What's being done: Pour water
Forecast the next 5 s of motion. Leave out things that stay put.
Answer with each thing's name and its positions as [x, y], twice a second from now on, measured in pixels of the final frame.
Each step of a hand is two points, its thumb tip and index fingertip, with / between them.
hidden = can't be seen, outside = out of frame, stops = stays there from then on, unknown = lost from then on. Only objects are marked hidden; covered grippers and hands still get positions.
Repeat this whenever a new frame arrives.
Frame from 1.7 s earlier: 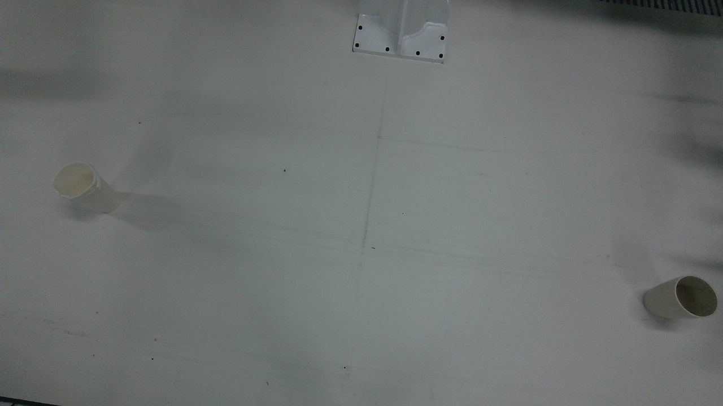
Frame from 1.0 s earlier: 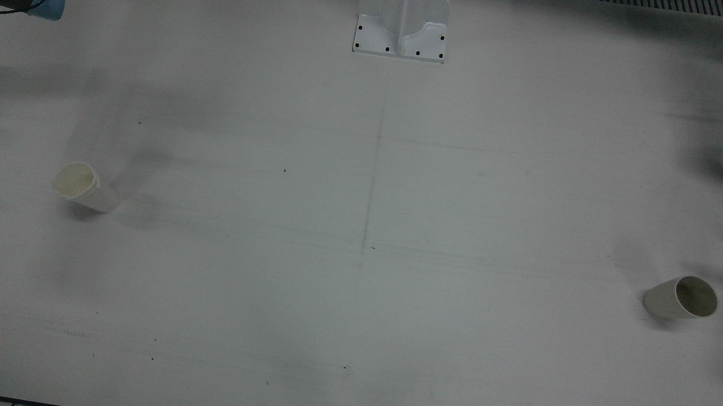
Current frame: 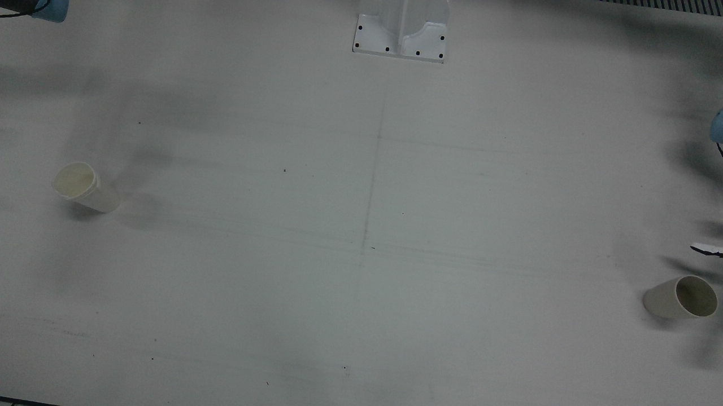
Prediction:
gray-beige plastic cup: [681, 298] [681, 298] [681, 298] [681, 298] [680, 298] [679, 298] [676, 300] [678, 293] [684, 287] [704, 282] [717, 279]
right robot hand: [691, 246]/[722, 352] [682, 248]/[717, 358] [674, 250]/[713, 364] [666, 254]/[701, 351] [660, 258]/[687, 331] [653, 263]/[672, 311] [652, 263]/[668, 313] [650, 255]/[672, 310] [657, 247]/[681, 305] [691, 235]/[707, 296] [713, 229]/[722, 291]

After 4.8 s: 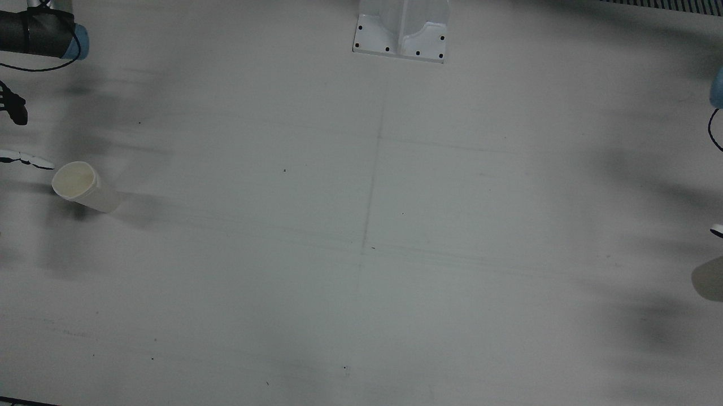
white paper cup: [85, 187] [86, 186] [87, 185] [91, 183] [98, 180] [79, 164] [46, 142] [13, 120] [79, 131] [187, 156] [282, 181]
gray-beige plastic cup: [716, 279] [718, 279] [719, 280] [720, 281] hidden hidden hidden [552, 253] [511, 243] [452, 230] [401, 217]
left robot hand: [53, 167]/[0, 231] [72, 164]/[21, 228] [91, 162]/[42, 224] [106, 163]/[66, 218] [118, 168]/[93, 208] [98, 152]/[79, 188] [62, 126]/[45, 161] [26, 100]/[10, 134] [91, 111]/[76, 140] [200, 138]/[185, 159] [296, 162]/[283, 180]
right robot hand: [712, 229]/[722, 291] [715, 229]/[722, 292] [718, 229]/[722, 293] [720, 229]/[722, 293] outside outside outside [538, 210]/[533, 264] [501, 203]/[490, 254] [448, 192]/[427, 239] [402, 182]/[373, 225]

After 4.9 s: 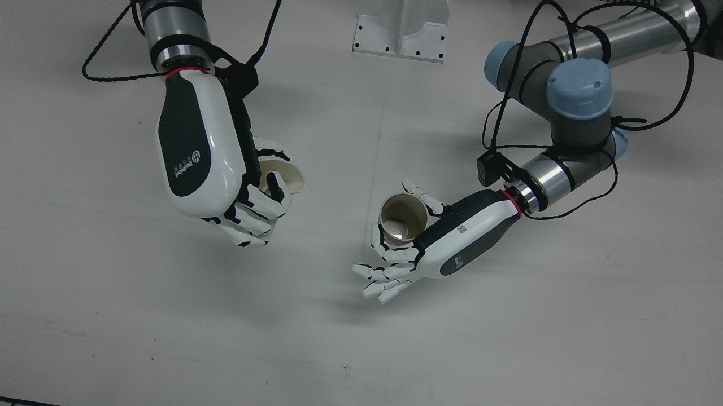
white paper cup: [275, 177] [300, 186] [157, 98] [84, 53] hidden hidden hidden hidden hidden [3, 220] [3, 220]
gray-beige plastic cup: [403, 219] [393, 212] [434, 229] [515, 251] [638, 280] [678, 282] [699, 282] [700, 284] [702, 287] [703, 291] [704, 295]
left robot hand: [288, 159]/[273, 175] [315, 168]/[307, 192] [198, 102]/[154, 100] [139, 68]/[76, 53] outside outside outside outside outside outside outside
right robot hand: [404, 184]/[376, 227] [395, 177]/[365, 220] [431, 187]/[408, 237] [504, 206]/[494, 262] [614, 234]/[625, 294] [652, 237]/[670, 297] [674, 239]/[694, 297] [677, 241]/[695, 300] [679, 244]/[696, 303] [682, 247]/[698, 307] [685, 248]/[700, 315]

